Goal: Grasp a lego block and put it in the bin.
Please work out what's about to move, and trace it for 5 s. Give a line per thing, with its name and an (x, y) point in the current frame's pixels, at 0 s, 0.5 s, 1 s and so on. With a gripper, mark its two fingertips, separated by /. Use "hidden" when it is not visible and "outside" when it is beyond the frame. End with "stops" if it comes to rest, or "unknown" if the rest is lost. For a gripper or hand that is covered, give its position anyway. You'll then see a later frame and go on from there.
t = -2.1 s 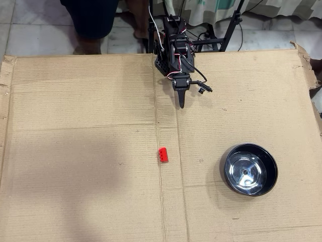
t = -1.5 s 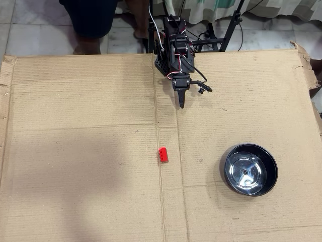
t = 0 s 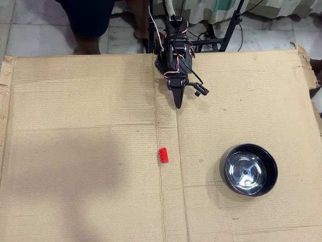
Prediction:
red lego block: (163, 155) (163, 155) (163, 155) (163, 155) (163, 155) (163, 155) (163, 155) (164, 155) (165, 159) (163, 165) (163, 165)
gripper: (178, 109)/(178, 109) (179, 108)/(179, 108) (182, 107)/(173, 107) (186, 115)/(163, 112) (184, 143)/(159, 141) (176, 154)/(152, 155) (173, 154)/(151, 155) (173, 150)/(151, 151) (172, 155)/(166, 155) (168, 160)/(151, 161) (170, 164)/(151, 164)

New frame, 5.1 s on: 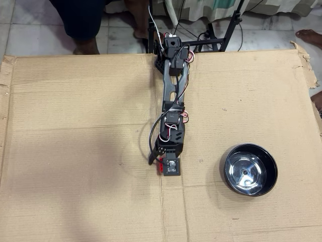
red lego block: (163, 165) (165, 162) (180, 154) (220, 151) (248, 158) (244, 177) (241, 185) stops
gripper: (170, 166)/(151, 167) (168, 168)/(163, 168) (181, 155)/(176, 156) (224, 157)/(220, 159) (257, 161)/(252, 163) (257, 165)/(238, 174) (237, 161)/(216, 168) (190, 133)/(169, 136) (189, 119)/(170, 123) (188, 117)/(170, 120) (189, 113)/(181, 115)

